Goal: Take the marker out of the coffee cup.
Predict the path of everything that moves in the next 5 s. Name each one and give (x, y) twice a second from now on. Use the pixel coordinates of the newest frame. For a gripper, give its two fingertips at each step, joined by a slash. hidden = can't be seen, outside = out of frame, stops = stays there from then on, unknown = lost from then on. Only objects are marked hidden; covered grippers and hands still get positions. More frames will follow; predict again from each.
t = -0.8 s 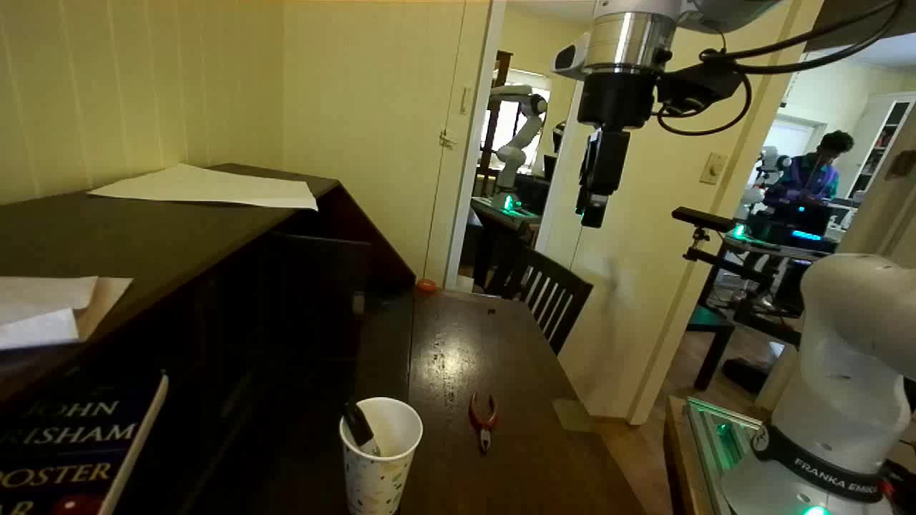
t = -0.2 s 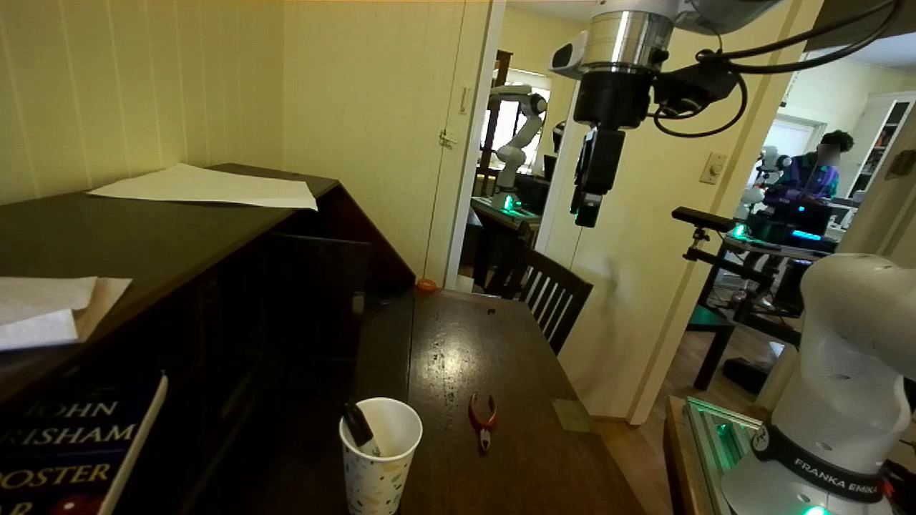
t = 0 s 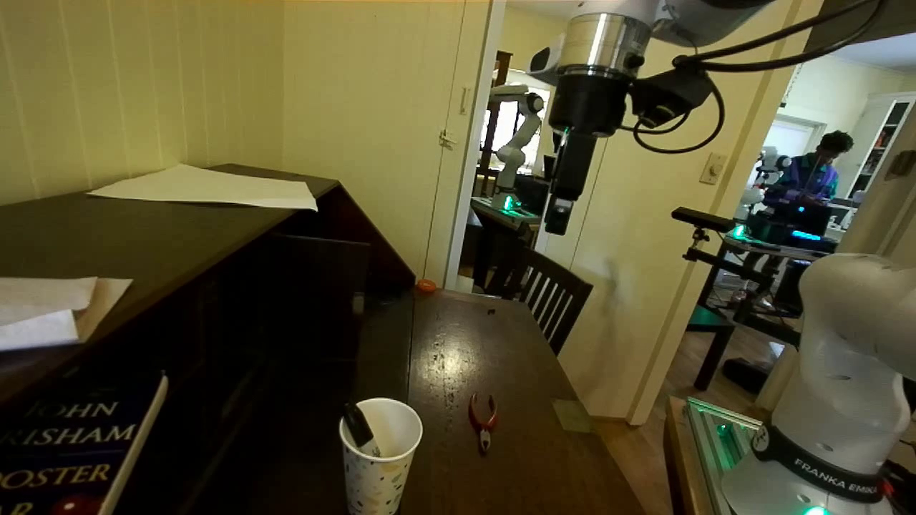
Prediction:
gripper: (553, 222)/(554, 231) (480, 287)/(464, 303) (433, 331)/(405, 364) (425, 330)/(396, 363) (389, 358)/(361, 405) (363, 363)/(331, 411) (352, 380)/(323, 419) (365, 381)/(334, 420) (364, 385)/(340, 414) stops

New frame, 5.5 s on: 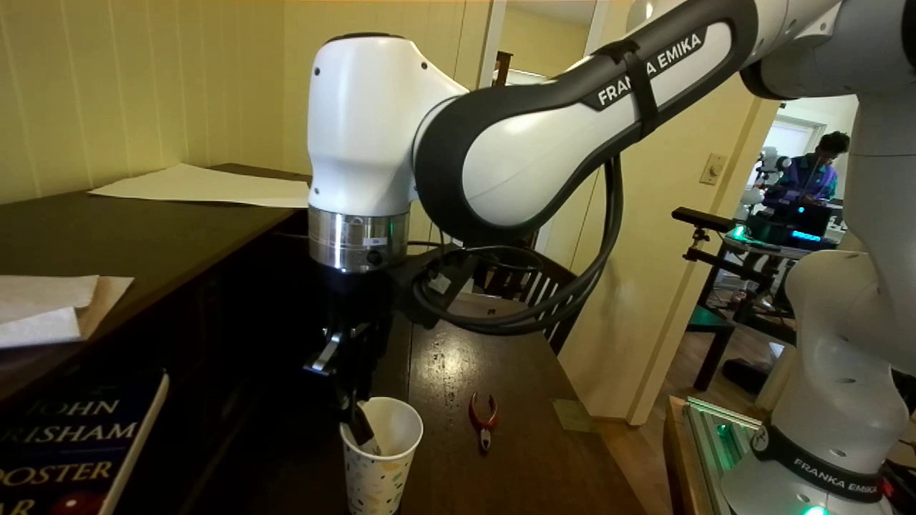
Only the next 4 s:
marker with black cap: (371, 449) (370, 444) (378, 360) (349, 209) (238, 126) (104, 149) (111, 181) (119, 213) (123, 232)
gripper: (361, 394)/(344, 415) (355, 398)/(347, 409) (373, 326)/(364, 335) (359, 149)/(348, 148) (268, 75)/(254, 64) (163, 114)/(147, 99) (190, 167)/(176, 155) (222, 215)/(208, 207) (240, 231)/(217, 223)

